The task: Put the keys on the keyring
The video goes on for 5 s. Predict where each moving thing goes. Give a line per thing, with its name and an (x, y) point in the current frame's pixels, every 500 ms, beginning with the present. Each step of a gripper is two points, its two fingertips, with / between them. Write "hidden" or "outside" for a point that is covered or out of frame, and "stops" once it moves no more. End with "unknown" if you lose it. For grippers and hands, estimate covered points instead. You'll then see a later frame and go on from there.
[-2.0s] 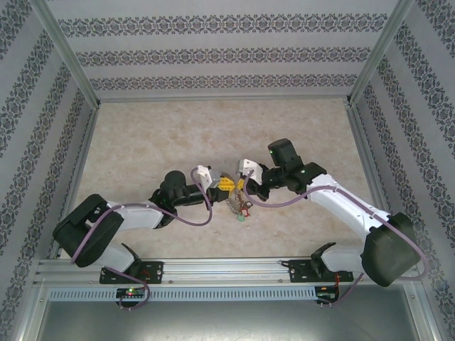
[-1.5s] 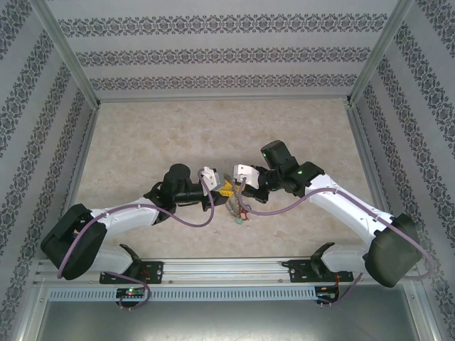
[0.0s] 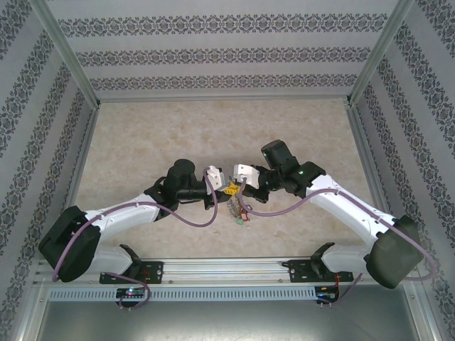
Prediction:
robot's right gripper: (238, 190)/(238, 190) (238, 190)/(238, 190) (239, 190)/(239, 189) (240, 191)/(241, 187) (244, 188)/(245, 185) (245, 182)/(248, 176) (242, 188)/(244, 182) (238, 187)/(238, 185) stops

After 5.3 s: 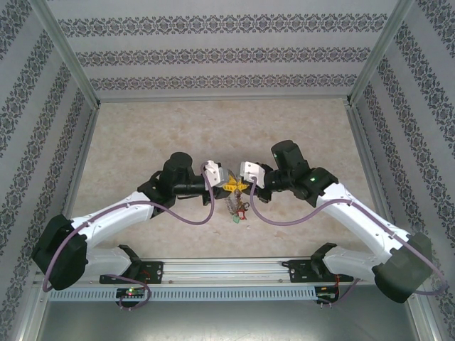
metal keyring disc with tagged keys: (235, 194) (235, 195) (237, 194) (240, 187) (238, 187) (237, 193) (238, 192) (241, 188) (243, 178) (244, 180) (244, 188)
robot's left gripper: (236, 184)/(237, 188) (236, 188)/(236, 188) (238, 186)/(238, 187) (242, 179)/(242, 180) (242, 177)/(242, 181) (238, 184)/(238, 188) (239, 186)/(239, 186) (243, 183)/(244, 183) (249, 174)/(249, 174) (248, 175)/(248, 176) (245, 181)/(245, 183)
robot's right gripper: (238, 187)/(238, 186) (239, 188)/(239, 188) (241, 188)/(241, 185) (243, 182)/(243, 180) (243, 182)/(243, 182) (243, 184)/(243, 183) (242, 185)/(243, 185) (246, 184)/(247, 181) (248, 177)/(249, 174) (249, 177)/(250, 176) (247, 183)/(247, 182)

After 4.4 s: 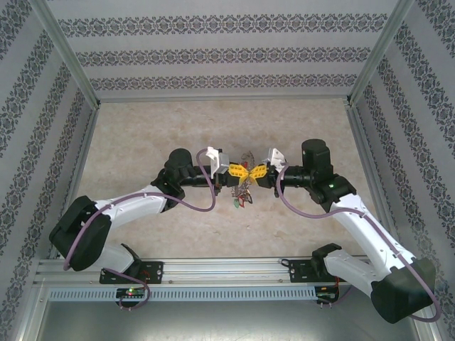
metal keyring disc with tagged keys: (245, 178) (244, 187) (243, 195) (243, 201) (243, 201) (243, 196) (244, 196) (248, 200) (252, 212) (251, 212) (227, 198)
robot's left gripper: (248, 174)/(248, 174) (246, 178)/(246, 181) (245, 186)/(245, 189) (243, 194)/(243, 194) (243, 194)/(243, 194) (244, 192)/(244, 192) (245, 190)/(246, 190) (249, 188)/(249, 189) (265, 209)/(264, 213) (239, 195)/(244, 209) (199, 169)/(214, 180)
robot's right gripper: (250, 175)/(250, 175) (247, 181)/(247, 181) (247, 186)/(247, 186) (246, 194)/(246, 193) (247, 194)/(247, 191) (253, 192)/(254, 190) (250, 190)/(252, 186) (256, 182)/(262, 177) (278, 173)/(287, 176) (267, 203)/(276, 207) (242, 192)/(248, 194)

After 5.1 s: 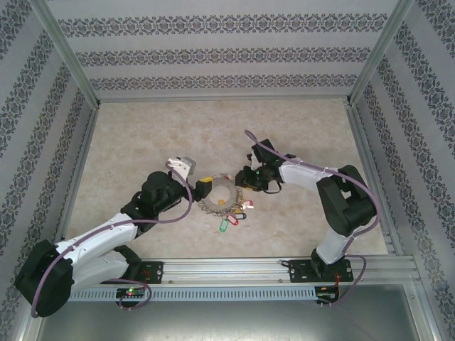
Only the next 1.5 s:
robot's left gripper: (195, 167)/(211, 178) (134, 161)/(161, 160) (138, 167)/(163, 170) (136, 159)/(160, 160)
robot's right gripper: (237, 184)/(244, 187) (289, 153)/(308, 153) (295, 163)/(316, 162) (295, 155)/(319, 155)

